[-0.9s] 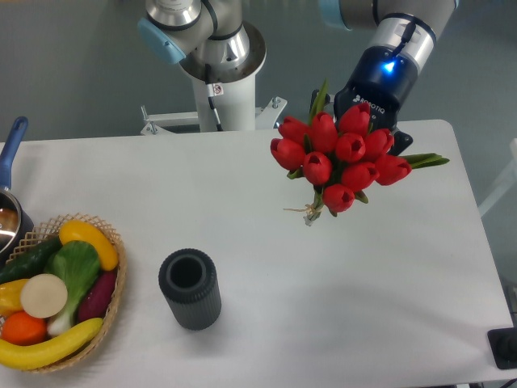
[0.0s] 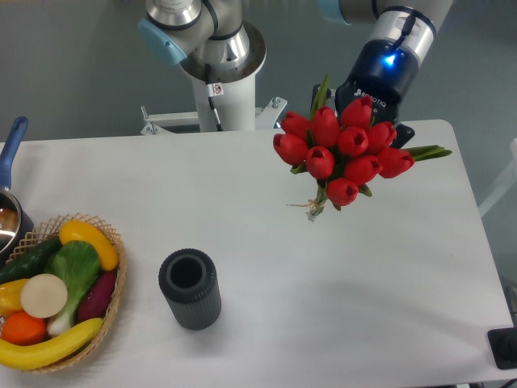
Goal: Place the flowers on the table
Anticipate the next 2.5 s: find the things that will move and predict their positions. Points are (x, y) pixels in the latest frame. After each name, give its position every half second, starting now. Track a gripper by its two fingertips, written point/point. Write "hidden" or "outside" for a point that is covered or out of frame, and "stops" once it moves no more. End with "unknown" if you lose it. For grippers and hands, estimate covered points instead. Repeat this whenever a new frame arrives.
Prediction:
red tulip bouquet: (344, 153) (344, 165) (329, 191) (305, 262) (296, 295) (294, 297)
gripper: (345, 185)/(314, 169) (362, 183)/(330, 172) (348, 201)/(319, 194) (344, 222)/(320, 214) (336, 244)/(317, 235) (350, 247)/(309, 228)

